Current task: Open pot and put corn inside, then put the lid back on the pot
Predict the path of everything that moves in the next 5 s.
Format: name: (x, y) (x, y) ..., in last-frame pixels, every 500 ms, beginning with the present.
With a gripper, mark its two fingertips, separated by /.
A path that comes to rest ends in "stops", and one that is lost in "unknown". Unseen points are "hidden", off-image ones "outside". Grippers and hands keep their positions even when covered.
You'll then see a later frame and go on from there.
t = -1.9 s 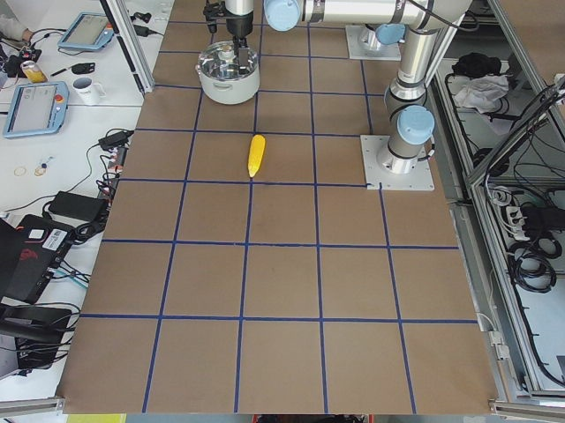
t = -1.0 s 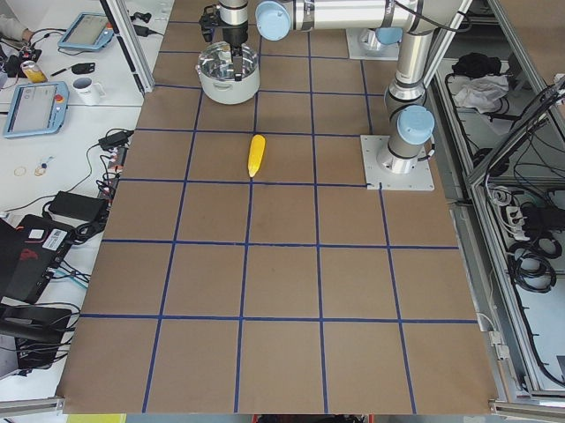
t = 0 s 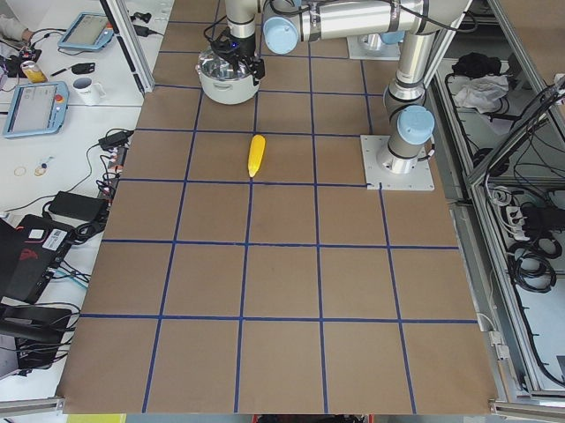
yellow corn cob: (256, 154) (256, 154) (256, 154) (256, 154) (256, 154) (256, 154) (256, 154) (257, 151) (259, 146) (260, 141) (245, 102)
glass pot lid: (228, 58) (228, 58) (228, 58) (228, 58) (228, 58) (228, 52) (230, 38) hidden hidden hidden hidden
left gripper: (218, 41)/(220, 28) (222, 45)/(223, 33) (223, 48)/(224, 37) (223, 49)/(224, 40) (223, 51)/(223, 44) (223, 46)/(224, 40) (226, 33)/(226, 28) outside outside outside outside
right gripper: (256, 85)/(236, 74) (260, 103)/(235, 98) (262, 119)/(236, 116) (264, 132)/(239, 131) (266, 146)/(241, 146) (265, 152)/(245, 152) (263, 152)/(249, 152) (264, 149)/(250, 149) (265, 143)/(252, 143) (266, 137)/(253, 137) (252, 98)/(238, 99)

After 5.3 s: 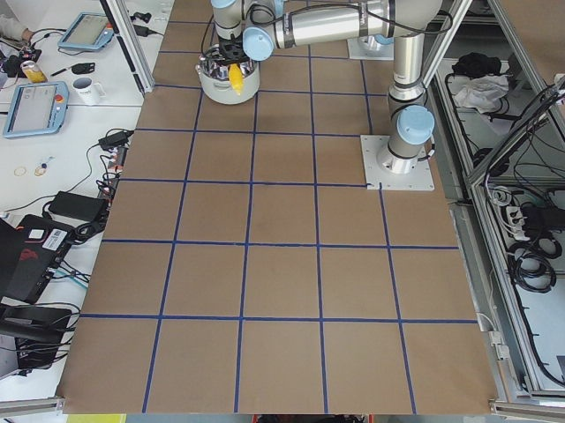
yellow corn cob: (235, 75) (230, 66) (226, 57) (223, 53) (225, 58) (226, 63) (227, 68) stops
right gripper: (242, 71)/(228, 72) (237, 63)/(223, 64) (233, 54)/(219, 55) (230, 50)/(217, 51) (232, 55)/(219, 56) (234, 60)/(220, 61) (234, 62)/(218, 63) (230, 57)/(214, 52) (226, 52)/(209, 42) (225, 54)/(215, 40) (225, 58)/(223, 40)

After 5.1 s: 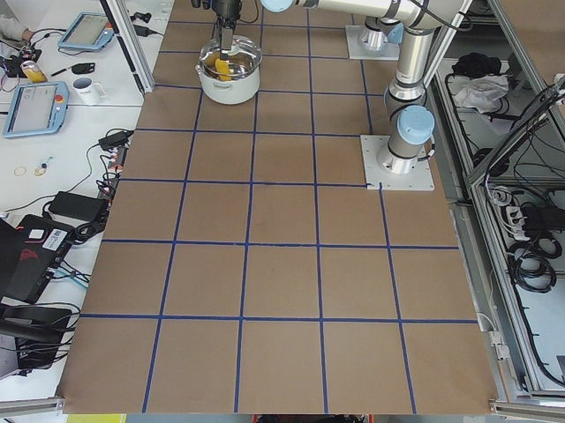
left gripper: (226, 48)/(227, 42) (223, 49)/(224, 44) (223, 50)/(224, 45) (222, 51)/(223, 46) (222, 52)/(222, 46) (221, 53)/(222, 45) (220, 54)/(222, 43) (222, 51)/(224, 39) (224, 46)/(227, 34) (227, 42)/(229, 29) (225, 27)/(227, 16)
right gripper: (225, 59)/(225, 41) (233, 51)/(234, 34) (240, 53)/(240, 36) (246, 55)/(246, 38) (252, 57)/(251, 40) stops

